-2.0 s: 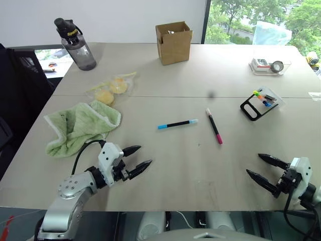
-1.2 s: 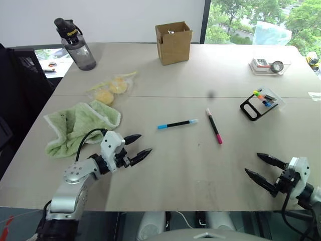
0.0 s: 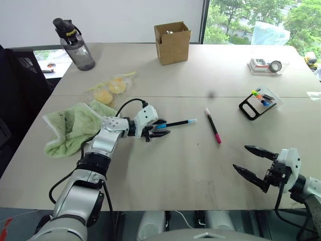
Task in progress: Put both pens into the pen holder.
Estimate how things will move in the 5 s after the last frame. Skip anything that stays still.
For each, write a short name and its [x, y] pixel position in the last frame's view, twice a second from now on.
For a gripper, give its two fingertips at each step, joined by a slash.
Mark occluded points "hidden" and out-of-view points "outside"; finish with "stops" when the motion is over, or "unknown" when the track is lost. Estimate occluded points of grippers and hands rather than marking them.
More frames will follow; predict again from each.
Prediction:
black pen with blue cap: [178, 124] [177, 114] [190, 104] [194, 106] [225, 87] [258, 82] [265, 87] [266, 89] [265, 96] hidden [264, 96]
left gripper: [167, 122]/[171, 132] [170, 117]/[172, 120] [178, 115]/[180, 117] [180, 116]/[182, 119] [173, 105]/[179, 115] [182, 102]/[187, 119] [187, 100]/[192, 119] [189, 99]/[195, 119] [188, 101]/[194, 119] [184, 105]/[191, 123] [169, 117]/[178, 131]
right gripper: [244, 146]/[233, 164] [233, 139]/[222, 155] [198, 108]/[192, 115] [189, 100]/[186, 104] [220, 78]/[216, 81] [252, 74]/[248, 80] [258, 79]/[255, 85] [260, 81]/[257, 87] [261, 82]/[253, 100] [243, 79]/[232, 104] [229, 116]/[212, 129]

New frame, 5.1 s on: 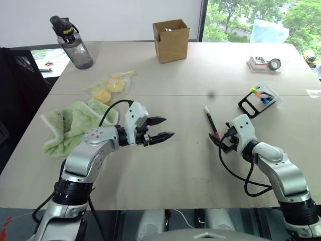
black pen with pink cap: [214, 126] [209, 125] [188, 108] [183, 112] [185, 135] [190, 135] [203, 117] [254, 78] [264, 82] [266, 88] [267, 91]
left gripper: [167, 119]/[175, 133] [170, 115]/[179, 129] [172, 92]/[175, 91] [177, 94]/[180, 93] [191, 119]/[193, 123] [197, 120]/[201, 125] [190, 104]/[200, 117] [186, 98]/[196, 112] [186, 101]/[196, 115] [184, 94]/[195, 109] [185, 92]/[196, 107]
right gripper: [226, 124]/[209, 134] [218, 131]/[213, 133] [198, 117]/[195, 121] [194, 120]/[190, 126] [195, 137]/[188, 151] [187, 139]/[183, 143] [199, 120]/[196, 125] [250, 74]/[246, 78] [263, 77]/[258, 82] [266, 82]/[261, 88] [262, 85]/[254, 95]

